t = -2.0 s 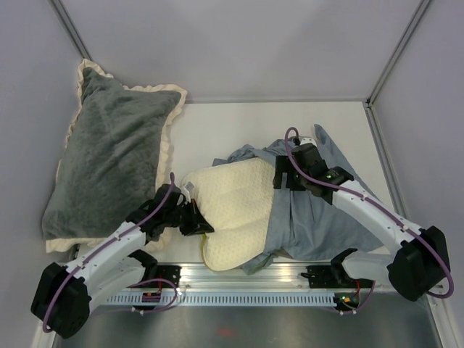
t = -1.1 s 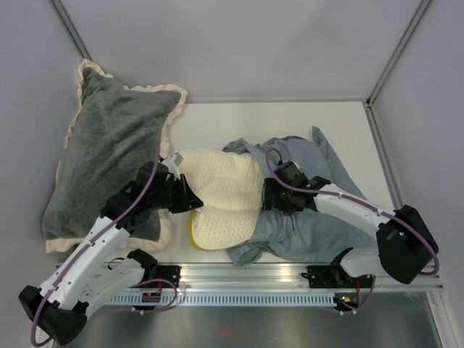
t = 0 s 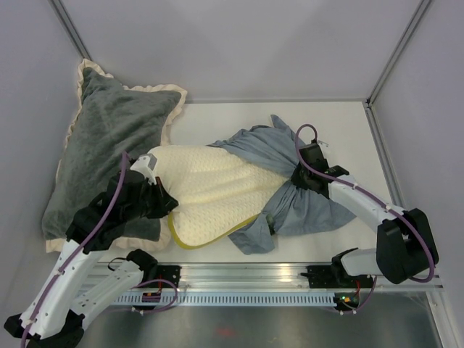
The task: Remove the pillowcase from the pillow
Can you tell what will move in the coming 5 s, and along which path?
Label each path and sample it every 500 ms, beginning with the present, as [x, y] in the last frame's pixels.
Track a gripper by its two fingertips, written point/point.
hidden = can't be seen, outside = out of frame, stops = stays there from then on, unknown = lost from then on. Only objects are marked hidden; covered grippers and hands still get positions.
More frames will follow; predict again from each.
cream pillow with yellow edge: [223, 194] [222, 196] [210, 191] [207, 191] [208, 192] [214, 194] [221, 199] [225, 208] [228, 213] stops
blue-grey pillowcase: [285, 186] [284, 186] [278, 188] [275, 188] [278, 185] [290, 180] [299, 185] [290, 189] [285, 193] [286, 194] [289, 191]
robot's left gripper: [176, 202]/[176, 202] [175, 206]/[175, 206] [162, 196]/[162, 196] [159, 196]/[159, 196] [159, 196]/[159, 196] [160, 198]/[160, 198] [161, 200]/[161, 200] [181, 213]/[181, 213] [183, 219]/[183, 219] stops
robot's right gripper: [295, 180]/[295, 180] [281, 178]/[302, 182] [292, 183]/[316, 191] [287, 197]/[299, 202] [299, 179]/[299, 179] [349, 163]/[349, 163] [360, 164]/[360, 164] [290, 129]/[313, 135] [241, 149]/[261, 146] [240, 159]/[260, 154] [231, 167]/[251, 159]

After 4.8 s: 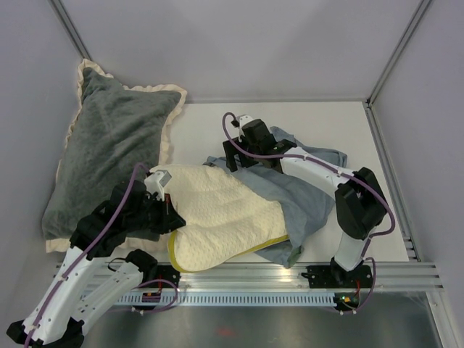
cream pillow with yellow edge: [228, 214] [229, 213] [234, 204] [214, 193] [167, 192] [179, 183] [197, 178] [211, 180] [214, 184] [208, 184] [205, 184]
blue-grey pillowcase: [288, 191] [291, 193] [313, 200] [310, 199] [305, 186] [324, 137] [338, 116] [346, 113] [347, 117] stops
robot's left gripper: [185, 222]/[185, 222] [184, 222]/[184, 222] [182, 220]/[182, 220] [161, 206]/[161, 206] [116, 210]/[116, 210] [162, 210]/[162, 210] [181, 206]/[181, 206] [214, 216]/[214, 216] [207, 216]/[224, 220] [191, 210]/[209, 215] [186, 213]/[204, 217]
robot's right gripper: [228, 164]/[248, 156] [247, 155]/[247, 155] [314, 144]/[314, 144] [321, 142]/[321, 142] [338, 130]/[338, 130] [355, 53]/[355, 53] [363, 36]/[363, 36] [323, 121]/[341, 133] [274, 133]/[297, 139] [245, 172]/[262, 176] [244, 172]/[260, 177]

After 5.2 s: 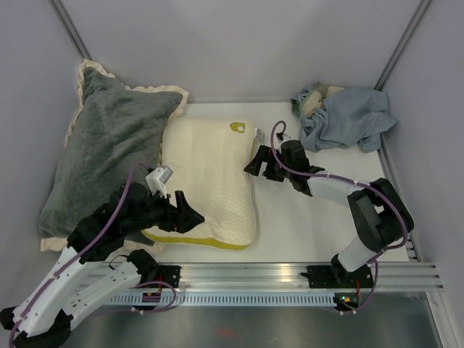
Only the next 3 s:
cream pillow with yellow edge: [205, 184] [205, 184] [223, 181] [307, 160] [322, 165] stops
robot's left gripper: [186, 214]/[204, 218] [186, 215]/[205, 218] [192, 217]/[211, 220] [194, 215]/[212, 218] [197, 217]/[215, 220] stops
robot's right gripper: [246, 169]/[263, 173] [229, 183]/[241, 184] [255, 175]/[255, 175] [338, 163]/[338, 163] [352, 145]/[377, 158] [310, 161]/[330, 171] [296, 167]/[314, 174]

